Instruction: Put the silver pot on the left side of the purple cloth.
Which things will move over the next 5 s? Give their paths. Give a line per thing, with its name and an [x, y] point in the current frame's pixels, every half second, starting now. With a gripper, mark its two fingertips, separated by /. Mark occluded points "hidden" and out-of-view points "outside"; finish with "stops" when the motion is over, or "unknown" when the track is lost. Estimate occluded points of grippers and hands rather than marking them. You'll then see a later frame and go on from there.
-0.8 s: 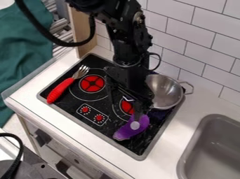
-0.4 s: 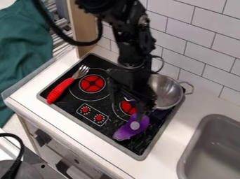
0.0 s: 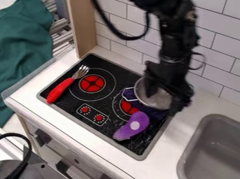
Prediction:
silver pot: [159, 92] [167, 96] [169, 98] [168, 98] [169, 98] [169, 99] [169, 99] [169, 99] [169, 98] [171, 96] [170, 95]
purple cloth: [151, 95] [151, 95] [149, 93] [147, 91] [145, 90] [145, 90] [145, 90] [145, 90] [145, 90] [145, 90] [144, 87]
black robot gripper: [149, 96]/[172, 115] [158, 103]/[181, 122] [166, 111]/[180, 123] [167, 111]/[172, 116] [166, 103]/[170, 107] [159, 100]/[171, 112] [153, 90]/[170, 104] [150, 76]/[167, 91] [143, 73]/[160, 87] [152, 82]/[159, 87] [156, 75]/[160, 78]

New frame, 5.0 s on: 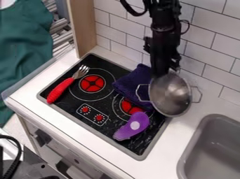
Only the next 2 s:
silver pot: [170, 95] [149, 76] [121, 67] stops
black robot gripper: [156, 75]/[160, 78] [136, 57]/[140, 59] [104, 40]/[107, 42] [89, 39]/[93, 40] [94, 49]/[102, 52]

